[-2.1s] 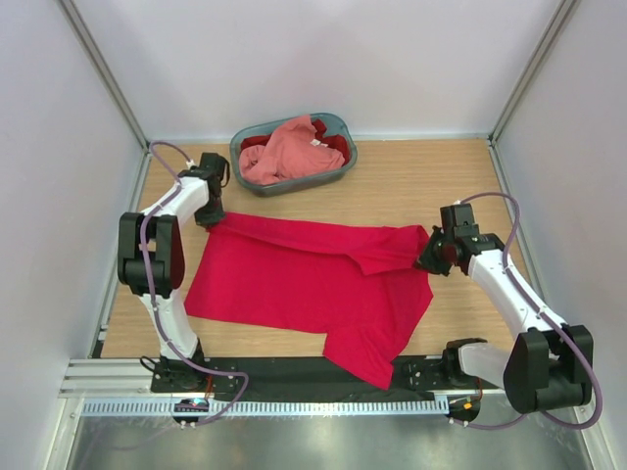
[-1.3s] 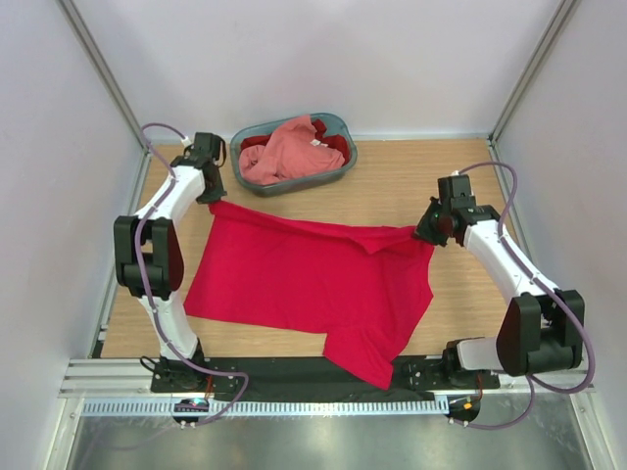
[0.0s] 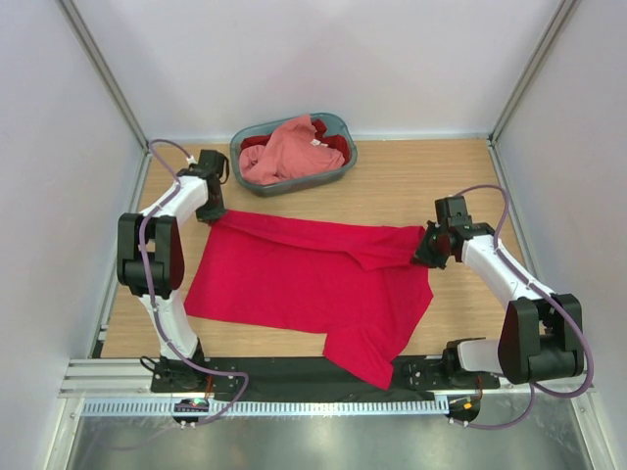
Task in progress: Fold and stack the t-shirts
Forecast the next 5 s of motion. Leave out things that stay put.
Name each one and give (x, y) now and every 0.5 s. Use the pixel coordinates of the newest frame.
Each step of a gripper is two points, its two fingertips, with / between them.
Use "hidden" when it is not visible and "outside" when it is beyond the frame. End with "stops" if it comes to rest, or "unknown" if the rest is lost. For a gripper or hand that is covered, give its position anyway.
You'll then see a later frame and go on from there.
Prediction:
crimson t-shirt: (319, 286) (319, 286) (319, 286) (320, 286) (325, 283) (334, 274) (338, 270) (339, 269) (339, 269) (329, 269) (325, 268)
robot's left gripper: (210, 223)/(210, 223) (198, 232)/(219, 229) (198, 213)/(213, 208) (223, 222)/(231, 219) (221, 228)/(226, 226) (209, 228)/(227, 220) (200, 253)/(217, 241) (206, 308)/(219, 292) (209, 317)/(215, 308) (196, 292)/(196, 292) (188, 277)/(188, 276)
robot's right gripper: (414, 262)/(414, 262) (409, 270)/(420, 276) (411, 236)/(424, 244) (415, 232)/(420, 235) (430, 237)/(430, 237) (426, 206)/(426, 206) (419, 197)/(436, 206) (389, 269)/(407, 273) (391, 284)/(409, 288) (385, 293)/(403, 296) (384, 333)/(391, 333)

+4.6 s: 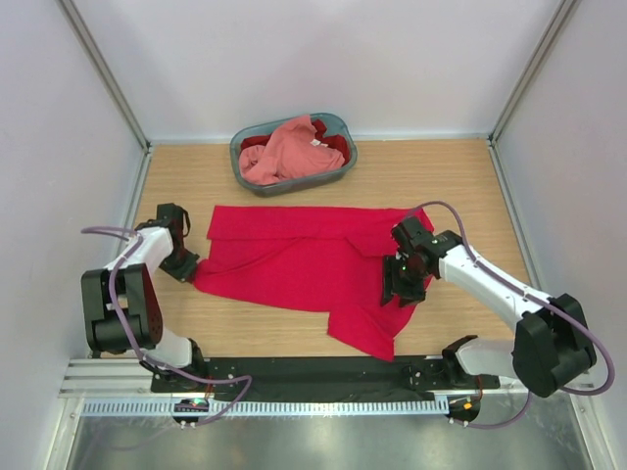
robot's left gripper: (189, 281)/(189, 281) (189, 277)/(189, 277) (190, 277)/(190, 276) (192, 276)/(192, 276) (192, 278)/(192, 278) (187, 286)/(187, 286) (189, 295)/(189, 295) (185, 287)/(185, 287) (189, 271)/(189, 271) (195, 257)/(196, 257) (201, 248)/(201, 247)
robot's right gripper: (382, 304)/(398, 306) (384, 345)/(388, 345) (388, 356)/(396, 357) (381, 356)/(390, 357) (386, 349)/(386, 349) (390, 357)/(390, 357) (411, 356)/(411, 356) (404, 323)/(404, 323) (408, 290)/(408, 290) (410, 269)/(410, 269) (408, 259)/(408, 259)

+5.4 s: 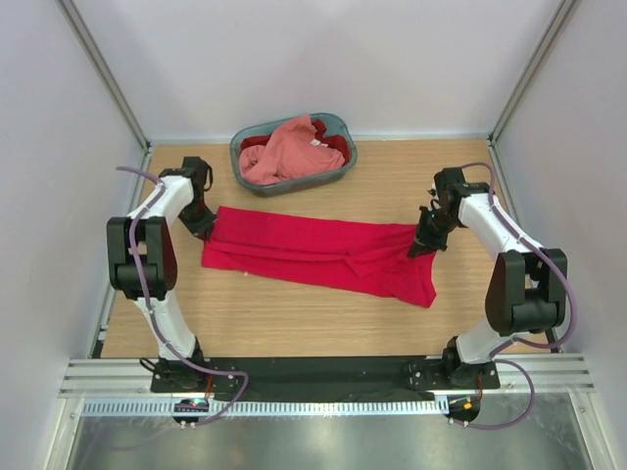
robot's left gripper: (205, 240)/(206, 240) (205, 240)/(212, 235) (184, 262)/(204, 249) (203, 274)/(221, 260) (211, 272)/(216, 269) (210, 268)/(210, 268) (200, 274)/(209, 269) (190, 263)/(205, 253) (209, 269)/(221, 261) stops
robot's right gripper: (410, 255)/(410, 255) (412, 250)/(412, 250) (416, 233)/(425, 237) (422, 265)/(439, 274) (420, 285)/(436, 293) (424, 295)/(424, 295) (435, 300)/(437, 301) (419, 260)/(435, 269) (390, 259)/(399, 266) (390, 267)/(398, 273) (392, 262)/(392, 262)

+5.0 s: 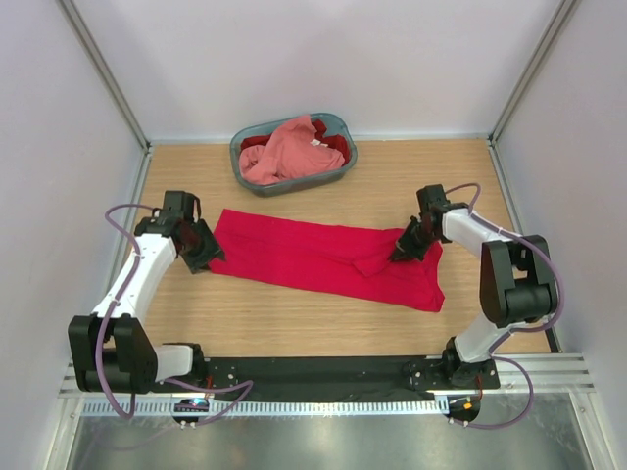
crimson t-shirt: (326, 260) (326, 260) (326, 260) (327, 257) (344, 235) (367, 212) (370, 211) (372, 213) (379, 226) (383, 237) (383, 237)
robot's left gripper: (211, 268)/(223, 259) (212, 264)/(225, 255) (222, 256)/(237, 250) (235, 254)/(251, 251) (228, 254)/(247, 251) (236, 246)/(258, 244) (223, 243)/(245, 241) (223, 243)/(245, 243) (235, 245)/(259, 247) (260, 265)/(284, 267) (272, 271)/(294, 272)
robot's right gripper: (390, 259)/(390, 259) (366, 204)/(381, 216) (414, 254)/(431, 266) (400, 271)/(416, 286) (411, 235)/(427, 248) (431, 192)/(455, 200) (315, 234)/(330, 232) (297, 256)/(309, 254) (338, 301)/(352, 300) (356, 302)/(382, 308) (356, 324)/(372, 334)

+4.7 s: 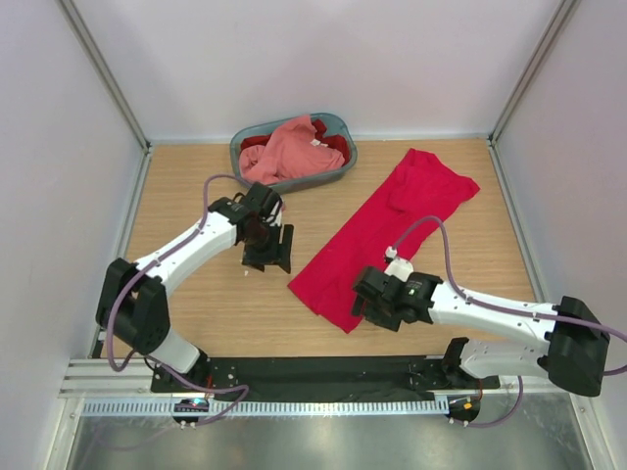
crimson t-shirt: (383, 237) (383, 237) (383, 237) (383, 237) (381, 241) (375, 253) (385, 240) (392, 229) stops
robot's left gripper: (266, 270)/(289, 270) (279, 269)/(297, 270) (282, 279)/(296, 280) (286, 283)/(298, 283) (293, 286)/(293, 286) (284, 306)/(284, 306) (321, 243)/(321, 243) (343, 223)/(344, 223) (349, 223)/(349, 223) (352, 220)/(352, 220) (356, 215)/(358, 214)
robot's right gripper: (354, 313)/(376, 322) (347, 322)/(362, 333) (341, 320)/(353, 330) (343, 321)/(353, 330) (348, 329)/(348, 329) (350, 353)/(350, 353) (393, 293)/(393, 293) (406, 271)/(406, 271) (407, 265)/(407, 265) (412, 260)/(412, 260) (414, 256)/(414, 256)

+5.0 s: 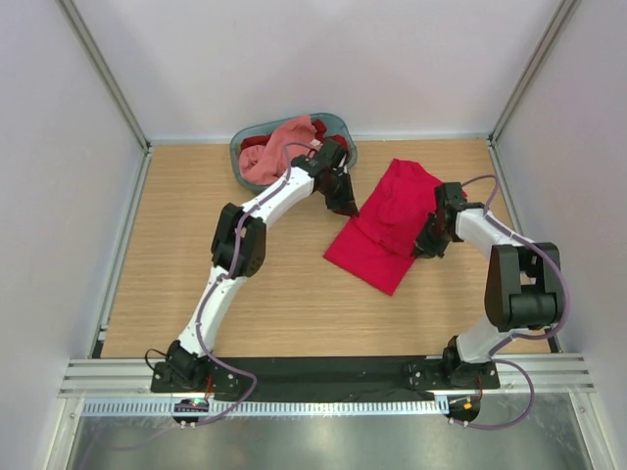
robot's left gripper: (355, 215)/(358, 214) (313, 221)/(332, 218) (281, 260)/(300, 259) (287, 253)/(313, 254) (309, 251)/(332, 251) (316, 251)/(335, 252) (324, 254)/(337, 254) (322, 249)/(340, 249) (328, 247)/(342, 247) stops
robot's right gripper: (414, 255)/(415, 256) (391, 234)/(406, 241) (372, 247)/(386, 253) (401, 205)/(417, 213) (390, 283)/(412, 295) (385, 288)/(398, 300) (384, 283)/(395, 294) (392, 278)/(406, 289) (386, 276)/(399, 287) (384, 276)/(396, 287) (384, 279)/(395, 289)

